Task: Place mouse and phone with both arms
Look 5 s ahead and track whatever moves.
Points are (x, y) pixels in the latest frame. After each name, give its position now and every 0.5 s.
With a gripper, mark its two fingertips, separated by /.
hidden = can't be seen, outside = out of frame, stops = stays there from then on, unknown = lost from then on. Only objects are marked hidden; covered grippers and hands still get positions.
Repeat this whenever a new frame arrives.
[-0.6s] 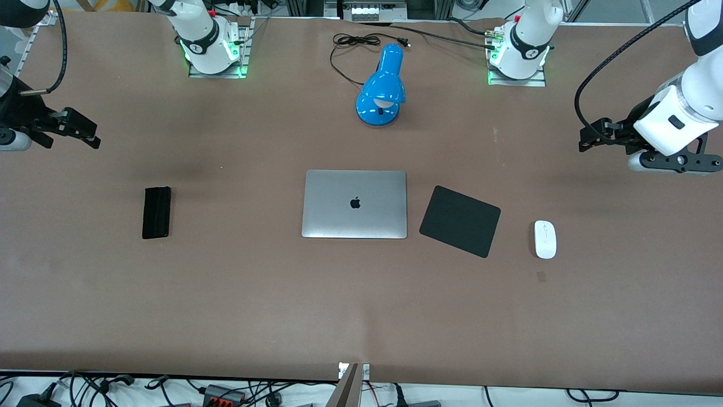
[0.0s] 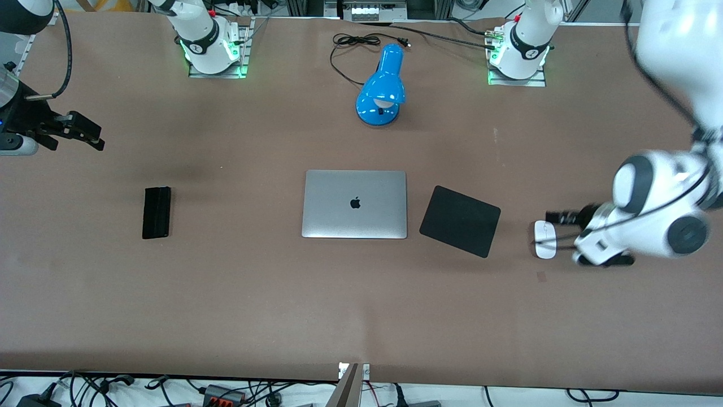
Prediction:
white computer mouse: (544, 239) (544, 239) (544, 239) (544, 239) (544, 239) (540, 236) (524, 228) (504, 225) (482, 223) (461, 220) (461, 220)
black phone: (157, 213) (157, 213) (157, 213) (157, 213) (157, 213) (157, 213) (157, 213) (163, 213) (169, 213) (176, 214) (261, 208)
robot's left gripper: (548, 215)/(581, 215) (539, 232)/(571, 232) (535, 237)/(566, 238) (531, 239)/(561, 240) (531, 239)/(560, 240) (530, 238)/(557, 239) (519, 231)/(538, 230) (461, 218)/(481, 219) (451, 218)/(473, 218) (492, 211)/(526, 209) (552, 181)/(593, 175)
robot's right gripper: (58, 147)/(100, 147) (58, 147)/(100, 147) (73, 155)/(113, 155) (104, 179)/(140, 179) (129, 208)/(160, 208) (141, 213)/(170, 214) (141, 214)/(169, 213) (142, 212)/(170, 212) (146, 212)/(169, 211) (165, 215)/(190, 213) (246, 209)/(272, 209)

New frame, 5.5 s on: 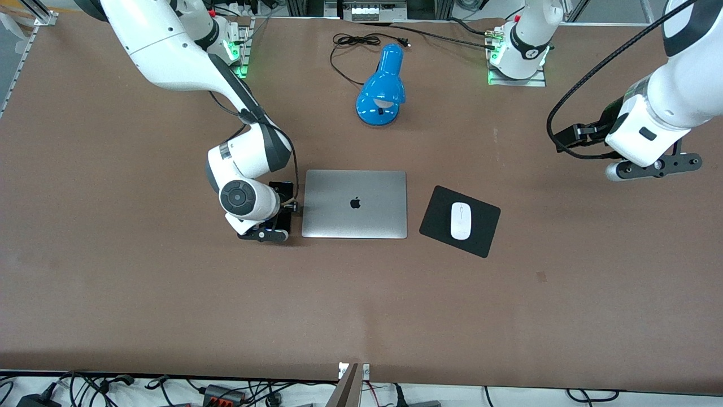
robot's left gripper: (560, 147)/(603, 142) (572, 146)/(613, 138) (591, 141)/(635, 136) stops
robot's right gripper: (267, 206)/(290, 208) (272, 205)/(296, 207) (271, 204)/(294, 204) (266, 203)/(294, 205) (210, 204)/(245, 209) (119, 203)/(157, 211) (44, 196)/(87, 201) (12, 189)/(59, 191) (27, 183)/(72, 184) (45, 159)/(88, 160) (48, 158)/(91, 159)

